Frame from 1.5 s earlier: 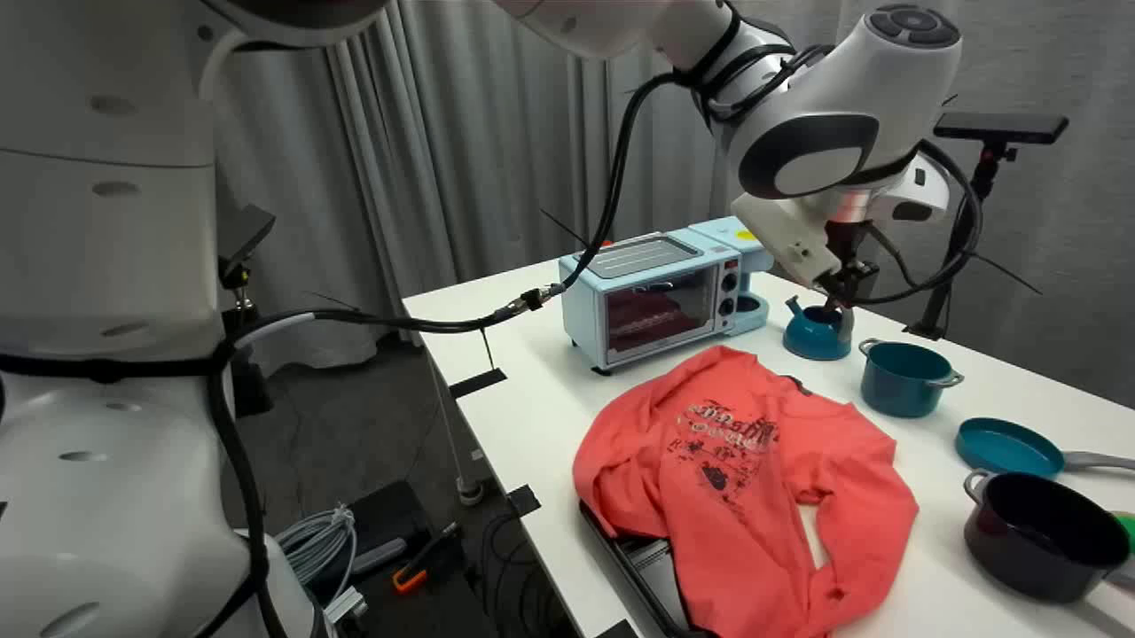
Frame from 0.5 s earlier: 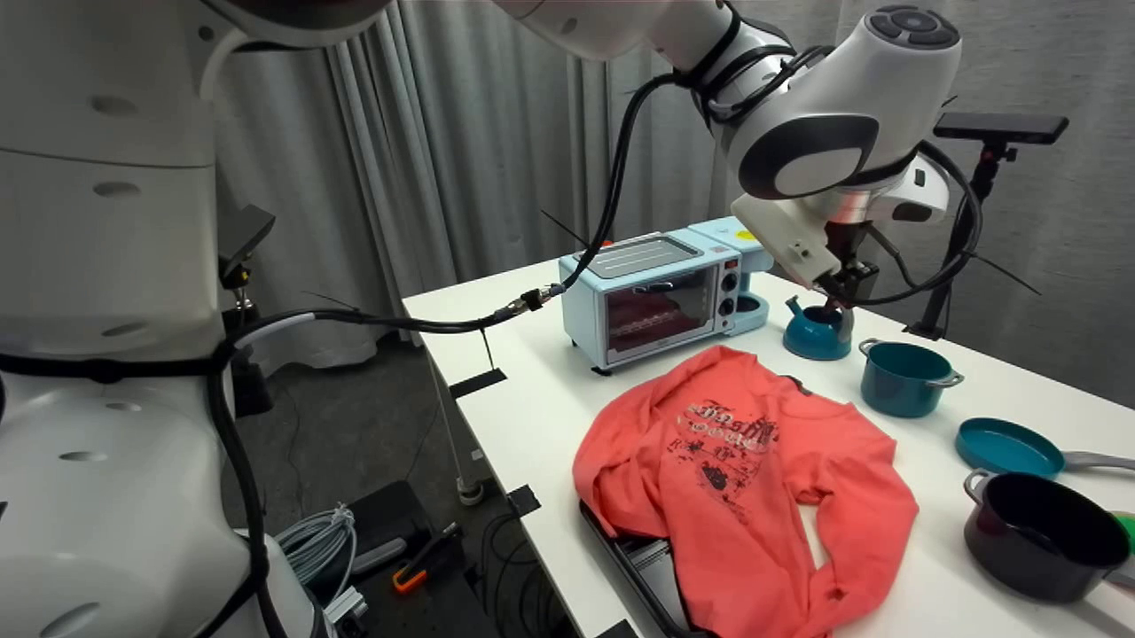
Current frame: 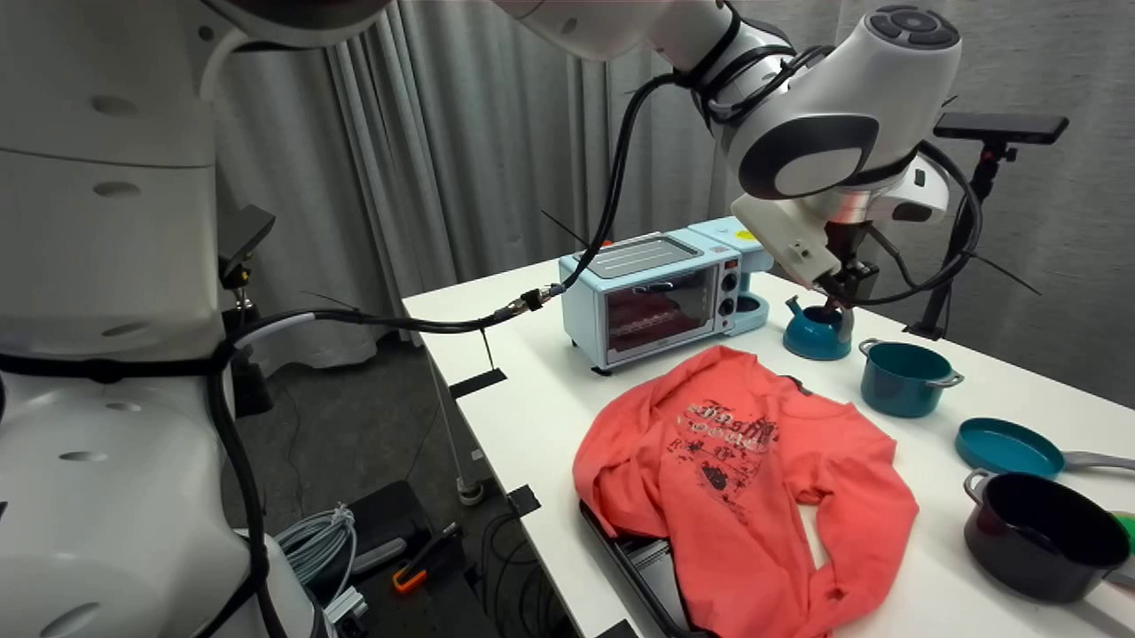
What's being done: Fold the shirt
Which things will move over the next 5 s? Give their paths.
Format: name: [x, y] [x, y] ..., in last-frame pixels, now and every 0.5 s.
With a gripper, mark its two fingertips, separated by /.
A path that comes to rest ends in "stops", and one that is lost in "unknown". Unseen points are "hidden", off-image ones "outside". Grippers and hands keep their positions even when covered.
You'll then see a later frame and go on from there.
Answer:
gripper: [829, 310]/[788, 267] [829, 310]/[788, 267] [829, 310]/[788, 267] [829, 310]/[788, 267] [841, 320]/[798, 277] [893, 361]/[838, 318] [941, 417]/[869, 365] [952, 446]/[876, 389] [950, 457]/[875, 398] [966, 554]/[887, 475] outside/[844, 553]

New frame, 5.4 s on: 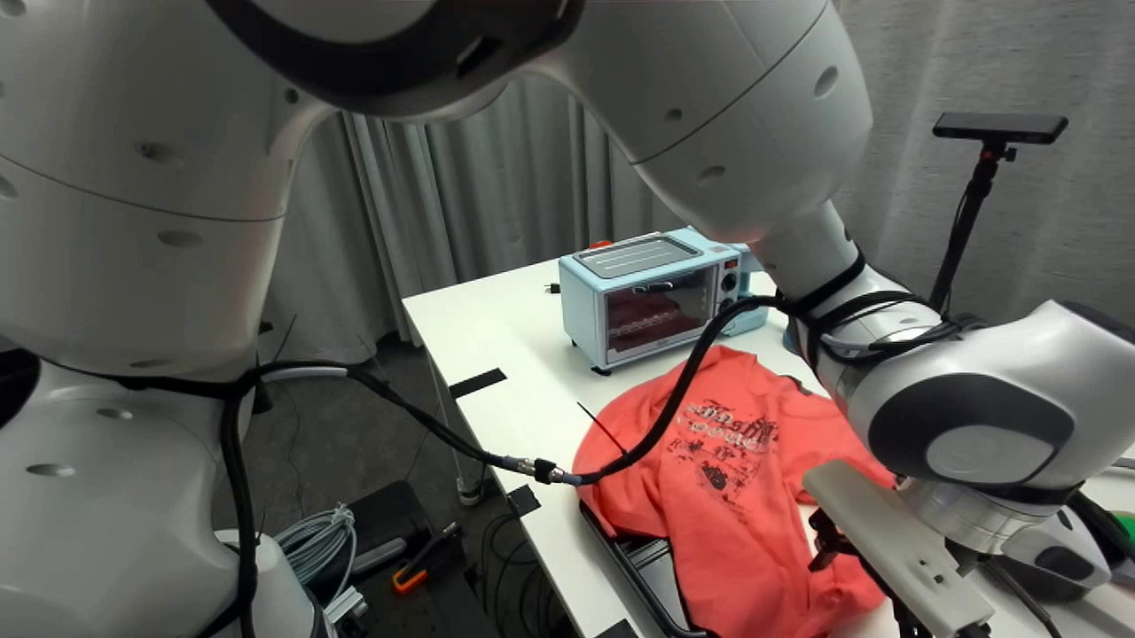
coral red printed sweatshirt: [743, 484] [743, 484] [746, 485] [744, 484] [736, 479] [728, 472] stops
gripper: outside/[818, 576] [861, 636]/[815, 582] [871, 592]/[861, 582] [879, 514]/[877, 512] [814, 416]/[812, 414] [764, 361]/[763, 361] [728, 331]/[726, 330] [740, 350]/[713, 330] [716, 386]/[674, 345] [688, 409]/[646, 363] [687, 409]/[645, 363]

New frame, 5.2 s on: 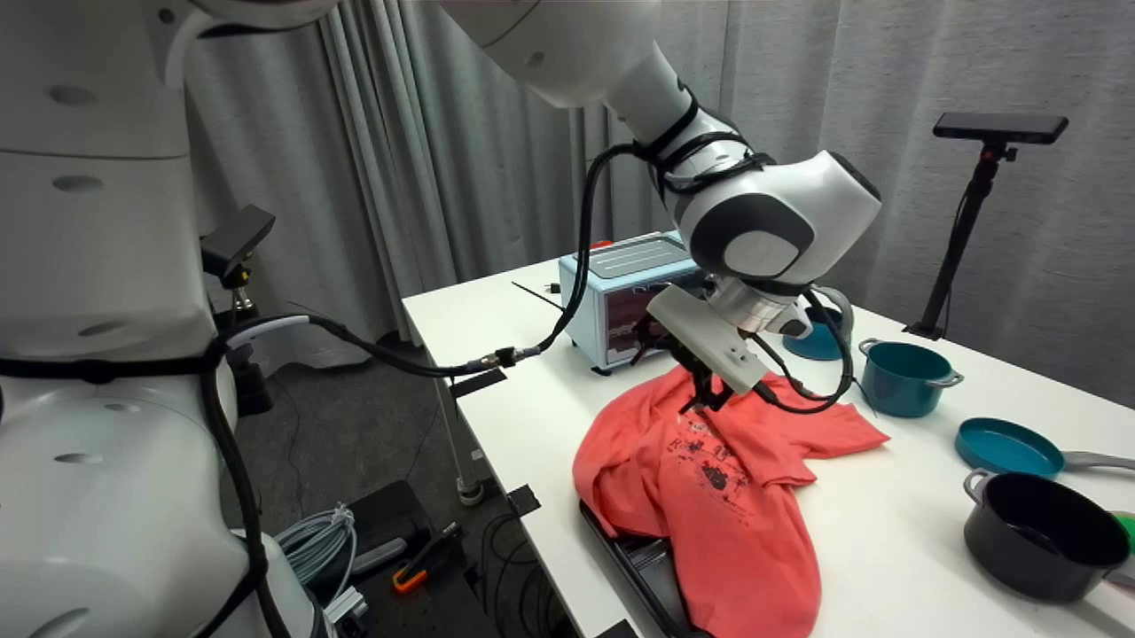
gripper: [682, 411]/[638, 367] [627, 435]/[578, 400] [618, 473]/[563, 443] [596, 499]/[544, 467] [570, 501]/[550, 488] [565, 486]/[565, 486] [566, 442]/[566, 442] [603, 367]/[602, 367] [666, 299]/[665, 299] [732, 254]/[732, 254] [826, 263]/[825, 264]

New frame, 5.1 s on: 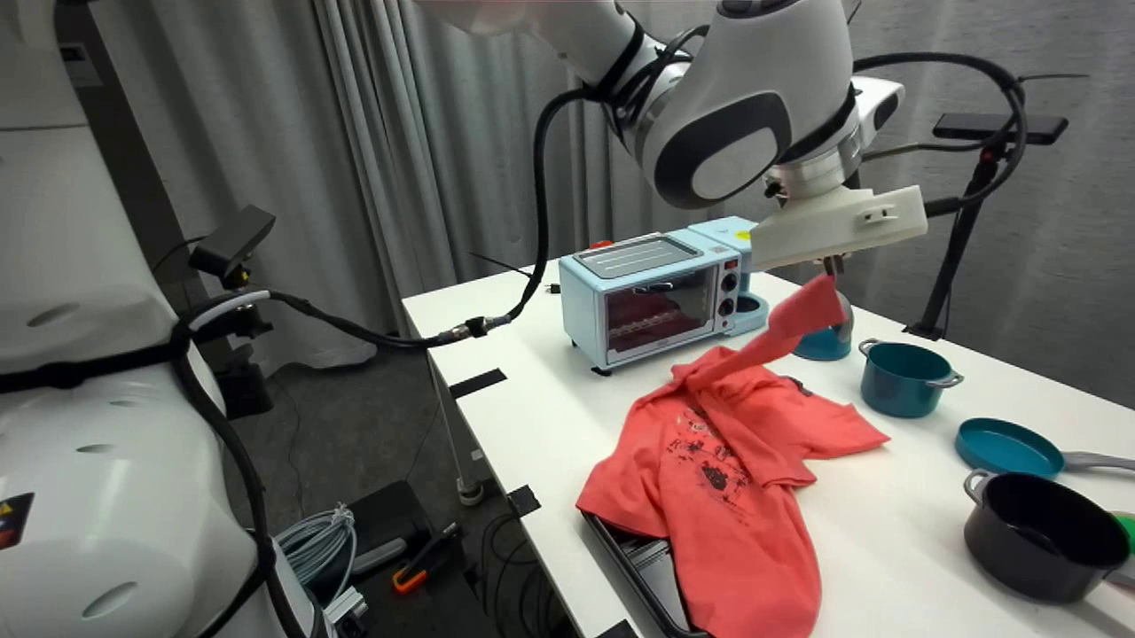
gripper: [838, 268]/[833, 269] [877, 310]/[823, 315] [831, 344]/[754, 337] [787, 402]/[714, 387] [744, 481]/[673, 456] [728, 539]/[656, 508] [719, 579]/[648, 549] [732, 587]/[669, 567] [715, 569]/[694, 563] [678, 535]/[670, 533] [662, 455]/[654, 453]

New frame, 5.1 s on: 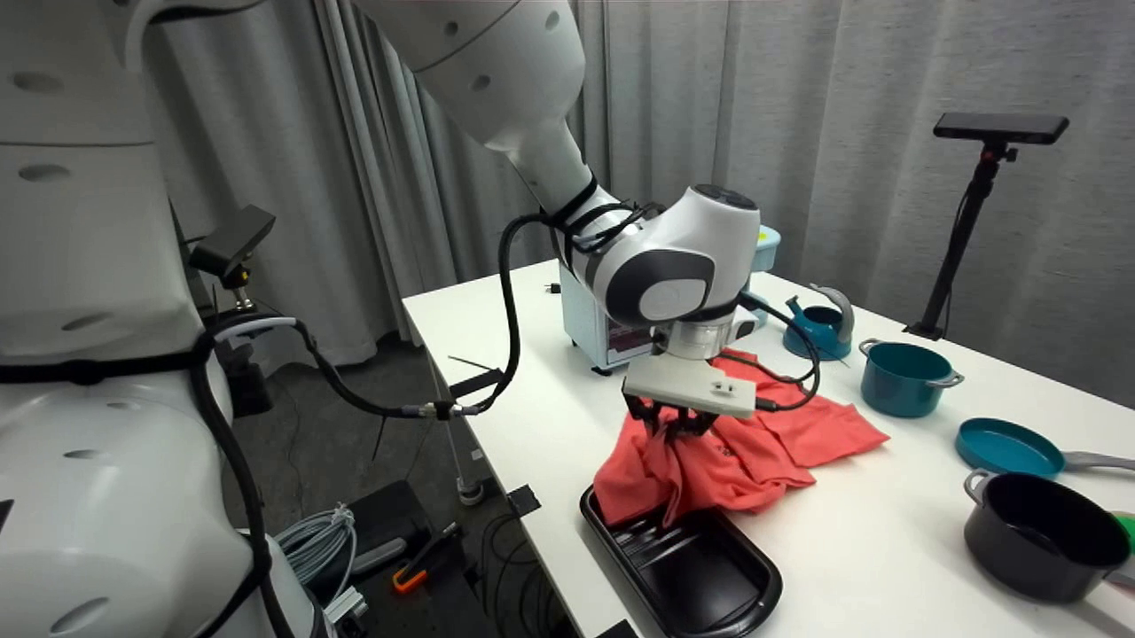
coral red printed sweatshirt: [729, 440] [741, 412] [750, 397] [754, 404] stops
gripper: [663, 442]/[655, 440] [689, 355]/[682, 354] [736, 319]/[728, 319] [786, 304]/[759, 305] [814, 291]/[756, 297] [809, 301]/[748, 304] [785, 304]/[721, 301] [781, 285]/[711, 281] stops

